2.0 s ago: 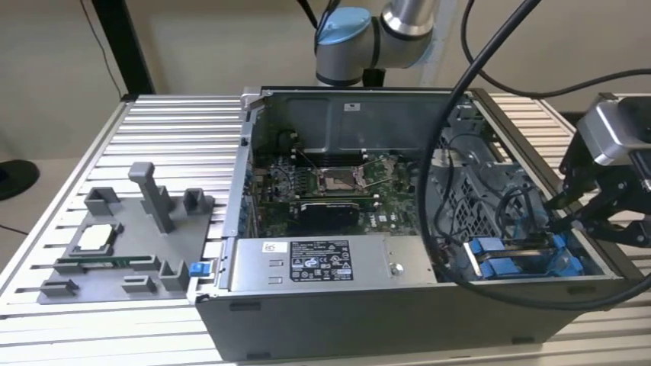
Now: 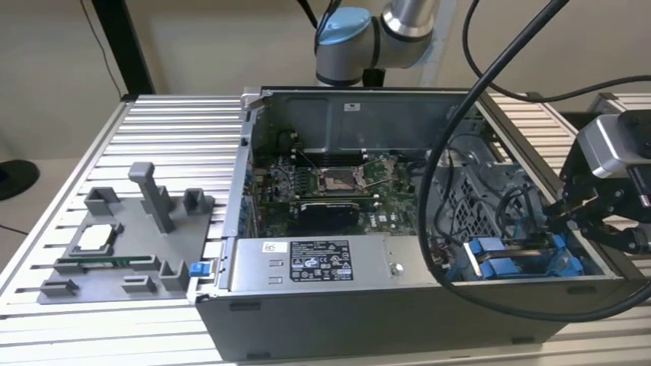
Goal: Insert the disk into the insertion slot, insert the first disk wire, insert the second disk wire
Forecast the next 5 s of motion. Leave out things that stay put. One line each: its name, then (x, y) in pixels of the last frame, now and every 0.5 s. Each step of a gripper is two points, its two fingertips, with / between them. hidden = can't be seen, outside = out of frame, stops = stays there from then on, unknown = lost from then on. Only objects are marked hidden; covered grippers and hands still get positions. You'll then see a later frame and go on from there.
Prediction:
gripper: (558, 216)/(558, 216) (557, 215)/(557, 215) (558, 215)/(558, 215) (558, 216)/(558, 216) (560, 218)/(560, 218) (563, 215)/(563, 215) (565, 203)/(573, 223) (563, 179)/(593, 250) (562, 183)/(592, 255) (560, 186)/(590, 257) (558, 187)/(589, 258)

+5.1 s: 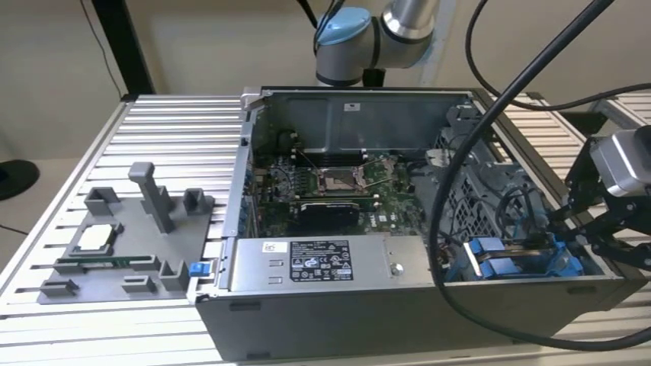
gripper: (558, 187)/(589, 258) (558, 188)/(589, 258) (559, 187)/(590, 258) (559, 188)/(589, 258) (558, 188)/(589, 258) (564, 224)/(564, 224) (564, 224)/(564, 224) (563, 222)/(563, 222) (563, 221)/(563, 221) (565, 219)/(565, 219) (567, 213)/(567, 213)

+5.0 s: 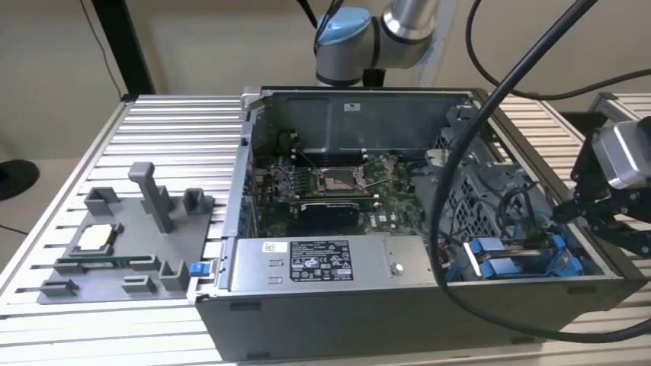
black disk cable: (521, 194) (521, 190) (518, 187) (515, 185) (512, 183) (510, 180) (508, 178) (509, 179) (511, 182) (511, 187) (510, 191)
gripper: (567, 213)/(567, 213) (567, 207)/(567, 207) (561, 204)/(561, 204) (553, 202)/(553, 202) (546, 201)/(546, 201) (540, 201)/(540, 201) (543, 193)/(543, 193) (546, 192)/(546, 192) (549, 201)/(549, 201) (551, 209)/(551, 209) (547, 216)/(547, 216)

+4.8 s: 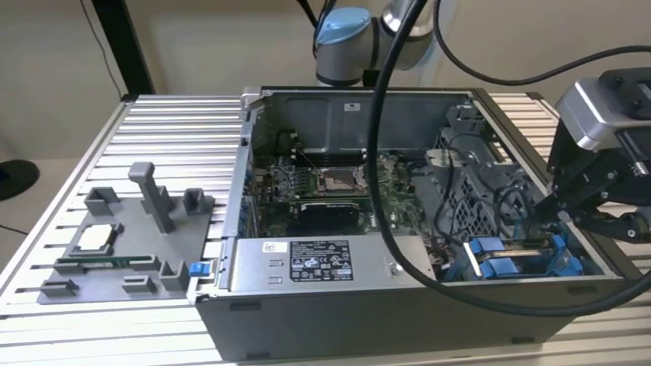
gripper: (550, 213)/(550, 213) (543, 220)/(543, 220) (539, 223)/(539, 223) (539, 223)/(539, 223) (538, 224)/(538, 224) (533, 227)/(533, 227) (530, 226)/(530, 226) (529, 228)/(529, 228) (529, 230)/(529, 230) (532, 230)/(532, 230) (536, 233)/(536, 233)

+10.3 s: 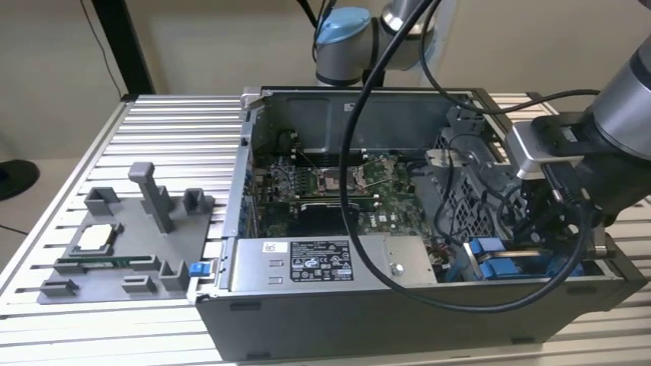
gripper: (528, 238)/(528, 238) (527, 238)/(527, 238) (518, 204)/(548, 269) (518, 203)/(549, 268) (519, 201)/(550, 267) (521, 199)/(552, 265) (524, 194)/(556, 260) (529, 186)/(562, 253) (533, 179)/(568, 246) (538, 172)/(574, 240) (542, 165)/(579, 233)

